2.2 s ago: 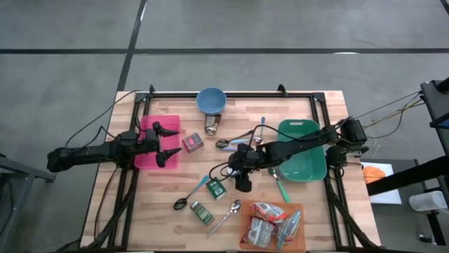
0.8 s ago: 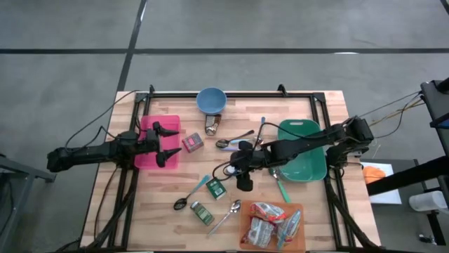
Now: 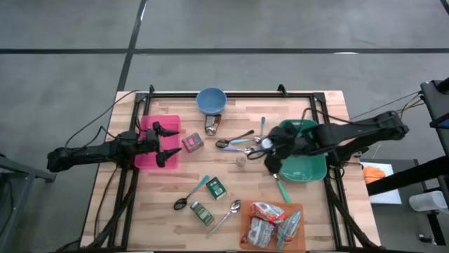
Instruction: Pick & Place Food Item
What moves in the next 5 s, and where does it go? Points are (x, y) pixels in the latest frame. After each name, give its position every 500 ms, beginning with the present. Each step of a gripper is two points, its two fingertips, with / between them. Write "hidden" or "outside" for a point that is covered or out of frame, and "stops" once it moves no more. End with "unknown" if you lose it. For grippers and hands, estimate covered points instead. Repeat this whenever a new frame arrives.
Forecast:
white-capped spice jar: (267, 148) (295, 140) (298, 139) (302, 138) stops
robot's right gripper: (263, 150)/(268, 142) (289, 140)/(296, 135) (303, 137)/(311, 135) (306, 132)/(315, 133) (303, 133)/(313, 133) (302, 133)/(313, 133) (298, 129)/(311, 129) (277, 118)/(287, 112) (248, 142)/(252, 130) (237, 161)/(239, 148) (237, 166)/(239, 153)

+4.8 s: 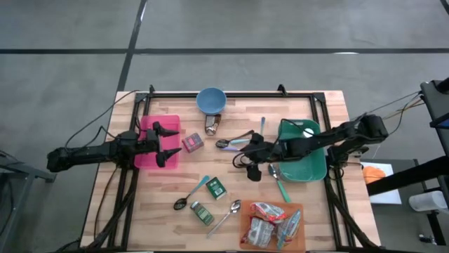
small clear-capped spice jar: (241, 162) (241, 162) (241, 162) (241, 162) (241, 162) (241, 160) (250, 153) hidden hidden hidden hidden
robot's right gripper: (238, 165)/(240, 152) (237, 166)/(239, 153) (238, 166)/(240, 154) (238, 167)/(240, 155) (239, 165)/(240, 158) (238, 164)/(240, 157) (245, 155)/(247, 148) (271, 140)/(276, 134) (286, 135)/(292, 131) (286, 137)/(292, 134) (284, 138)/(291, 136)

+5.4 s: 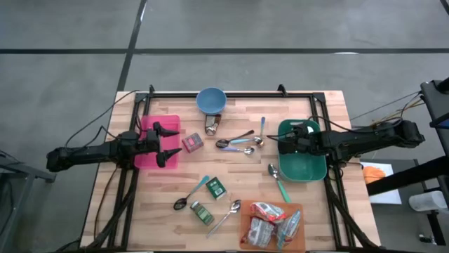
robot's right gripper: (284, 140)/(292, 138) (281, 138)/(290, 135) (267, 133)/(273, 127) (249, 145)/(253, 137) (233, 155)/(239, 145) (224, 168)/(233, 155) (216, 178)/(226, 165) (206, 189)/(215, 176) (208, 187)/(219, 174) stops

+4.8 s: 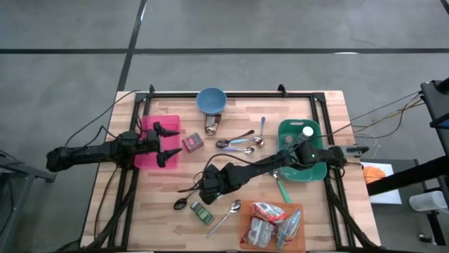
green spice tin: (216, 188) (216, 188) (216, 188) hidden hidden hidden (221, 178) (223, 177) stops
robot's right gripper: (208, 188)/(219, 177) (209, 187)/(219, 177) (210, 185)/(219, 177) (207, 181)/(216, 172) (208, 178)/(217, 167) (210, 178)/(219, 167) (214, 183)/(219, 169) (218, 177)/(221, 163) (218, 177)/(221, 164) stops

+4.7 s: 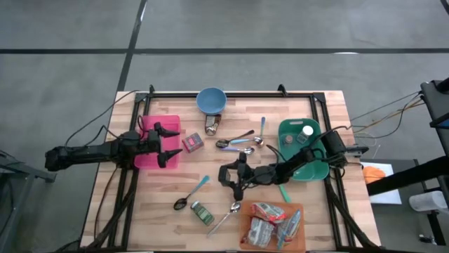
robot's right gripper: (218, 179)/(221, 167) (217, 181)/(220, 170) (220, 186)/(223, 172) (220, 186)/(223, 173) (218, 185)/(221, 172) (220, 182)/(223, 168) (225, 183)/(226, 167) (232, 186)/(222, 176) (233, 180)/(222, 171) stops

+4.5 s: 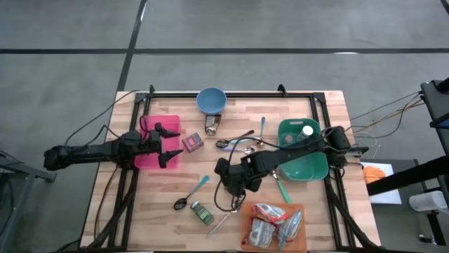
green spice tin: hidden hidden hidden (227, 182) (227, 182) (221, 171) (240, 148) hidden hidden hidden hidden
robot's right gripper: (236, 181)/(224, 175) (235, 180)/(222, 175) (233, 180)/(223, 176) (231, 180)/(226, 178) (230, 179)/(226, 176) (229, 170)/(227, 164) (246, 153)/(247, 146) (265, 146)/(267, 141) (281, 137)/(285, 133) (291, 138)/(297, 136) (296, 141)/(301, 140)

